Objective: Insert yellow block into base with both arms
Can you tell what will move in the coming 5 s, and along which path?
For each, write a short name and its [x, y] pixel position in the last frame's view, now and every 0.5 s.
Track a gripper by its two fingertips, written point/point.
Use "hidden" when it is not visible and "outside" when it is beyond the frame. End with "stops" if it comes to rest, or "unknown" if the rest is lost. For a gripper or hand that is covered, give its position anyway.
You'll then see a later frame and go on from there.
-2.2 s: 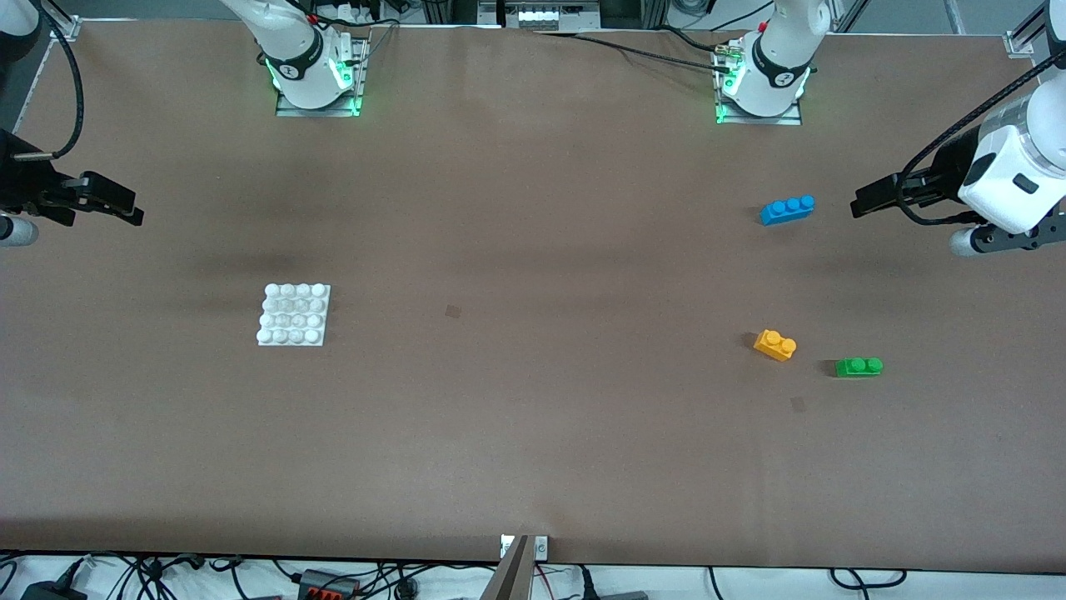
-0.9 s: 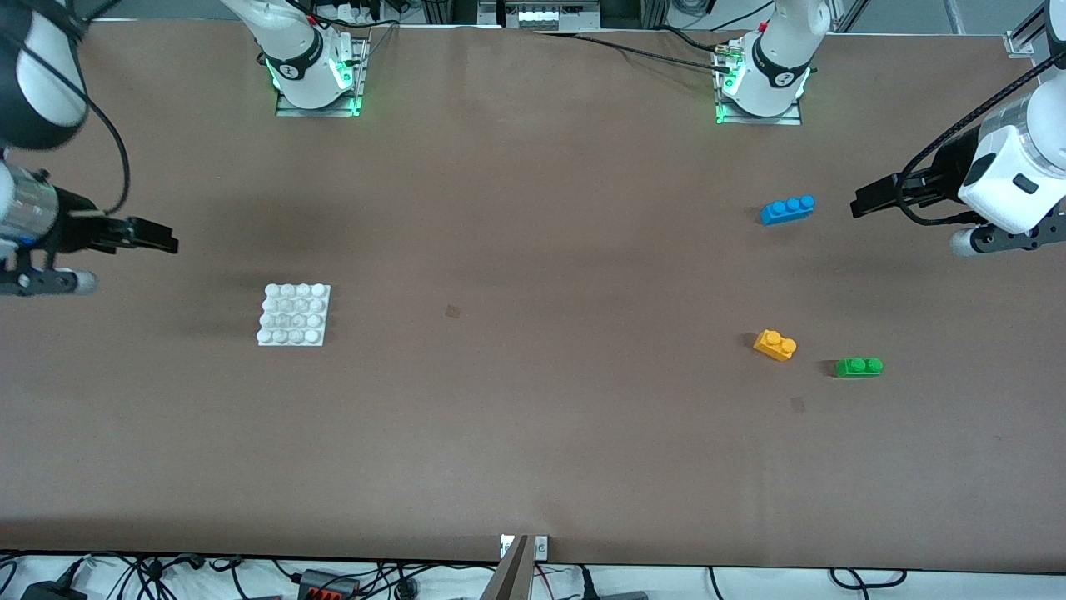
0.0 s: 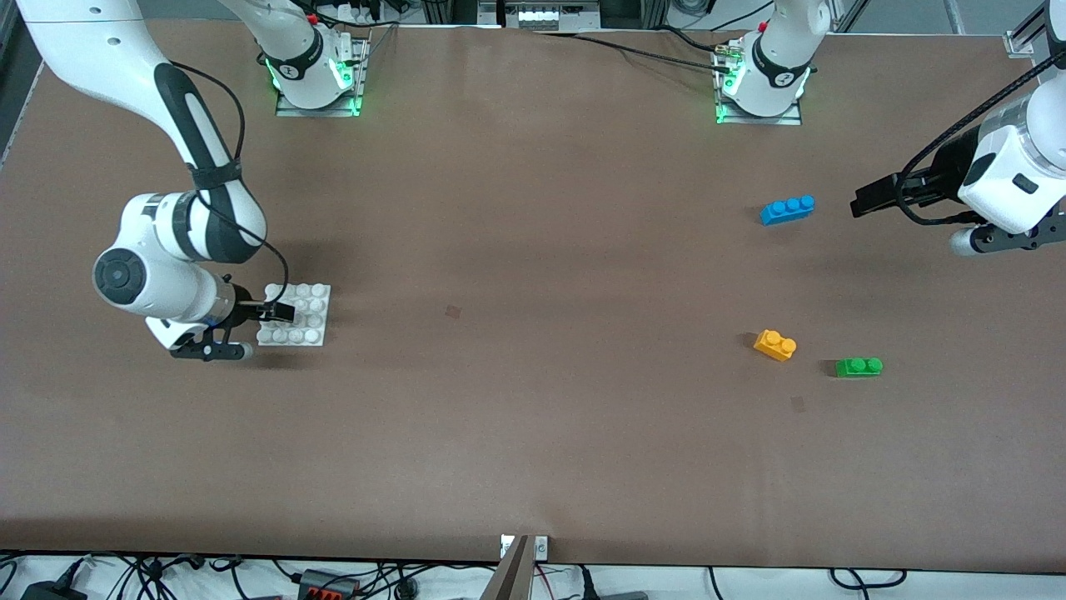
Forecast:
white studded base: [295, 315] [295, 315] [295, 315] [295, 315] [296, 315] [317, 316] [344, 318] [371, 320] [398, 322] [415, 323] [435, 322]
robot's left gripper: [854, 210]/[914, 201] [854, 210]/[914, 201] [849, 206]/[909, 197] [786, 235]/[842, 232] [744, 282]/[793, 288] [748, 307]/[793, 326] [751, 319]/[793, 341] [759, 326]/[801, 349] stops
robot's right gripper: [245, 318]/[289, 319] [261, 310]/[294, 311] [261, 313]/[290, 315] [261, 314]/[288, 316] [263, 314]/[287, 316] [299, 320]/[324, 318] [369, 324]/[394, 322] [377, 324]/[400, 323] stops

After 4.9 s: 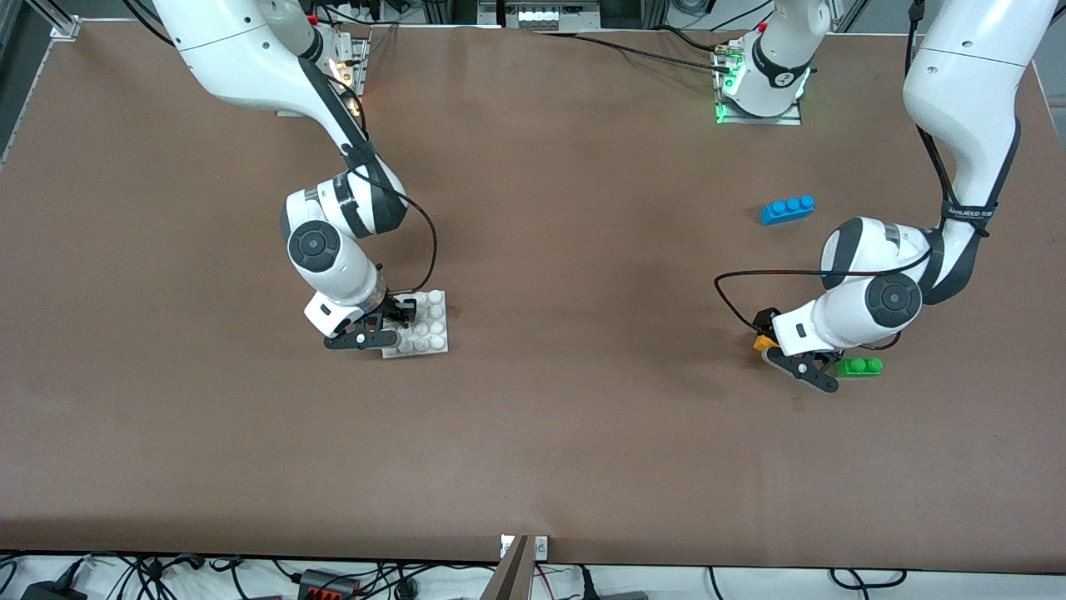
white studded base: [415, 323] [484, 318] [515, 314] stops
yellow block: [775, 345] [775, 345] [775, 345] [775, 345] [775, 346] [776, 346] [773, 344] [764, 338] [692, 316] hidden hidden
robot's left gripper: [761, 332]/[801, 354] [759, 335]/[799, 357] [758, 336]/[798, 358] [759, 336]/[799, 358] [762, 337]/[801, 358] [763, 338]/[799, 357] [766, 341]/[795, 356] [762, 334]/[791, 350] [689, 306]/[721, 317] [587, 278]/[620, 282] [531, 288]/[563, 288]
robot's right gripper: [383, 326]/[405, 324] [458, 320]/[480, 318] [487, 315]/[508, 313] [489, 312]/[514, 310] [455, 306]/[499, 305] [296, 304]/[350, 304] [136, 264]/[194, 260] [85, 216]/[145, 215] [33, 177]/[103, 179] [63, 196]/[125, 195] [64, 197]/[127, 196]

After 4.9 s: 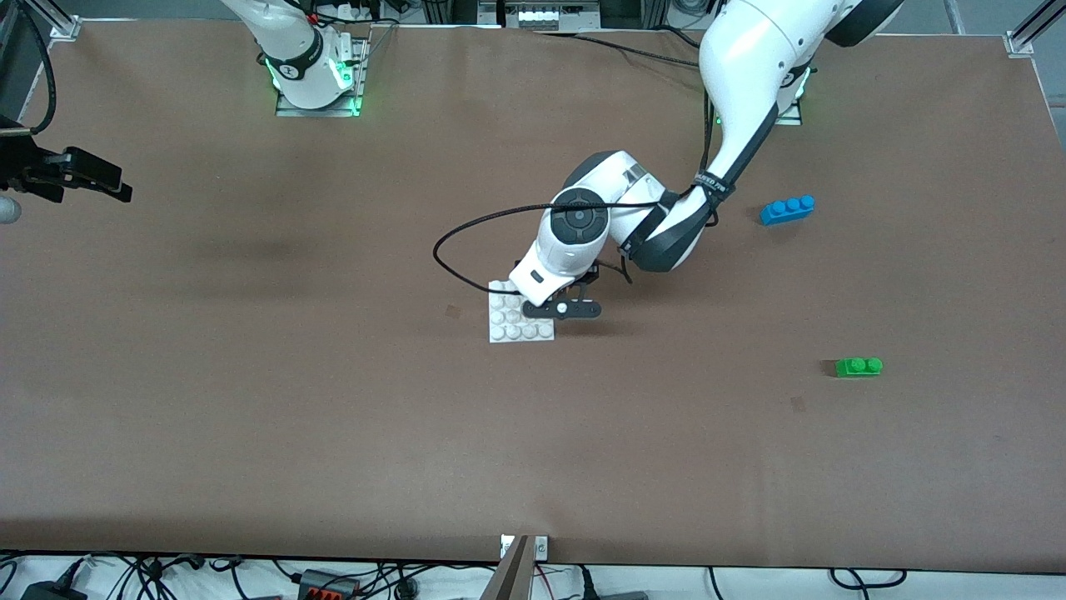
robot's left gripper: [535, 281]/[568, 282] [514, 299]/[546, 299] [508, 291]/[539, 291] [508, 298]/[539, 297] [505, 295]/[536, 295] [505, 294]/[536, 294] [503, 294]/[538, 294] [512, 304]/[551, 303] [552, 312]/[596, 312] [654, 298]/[705, 291] [764, 265]/[822, 260]

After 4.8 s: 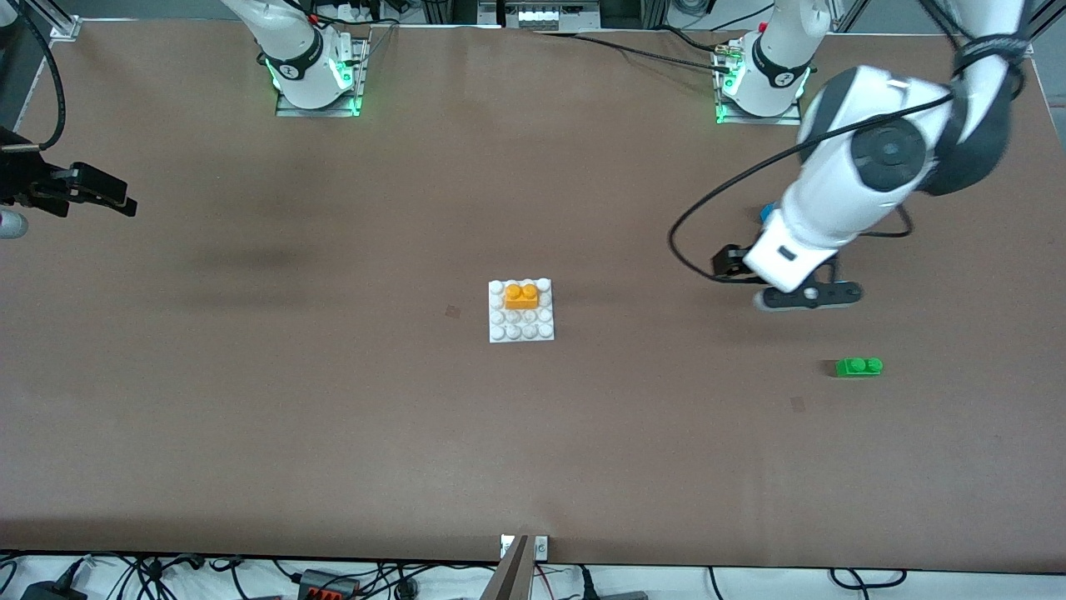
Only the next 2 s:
robot's left gripper: [720, 278]/[776, 273] [794, 246]/[855, 238] [815, 238]/[875, 236] [819, 225]/[881, 224] [817, 217]/[878, 216]

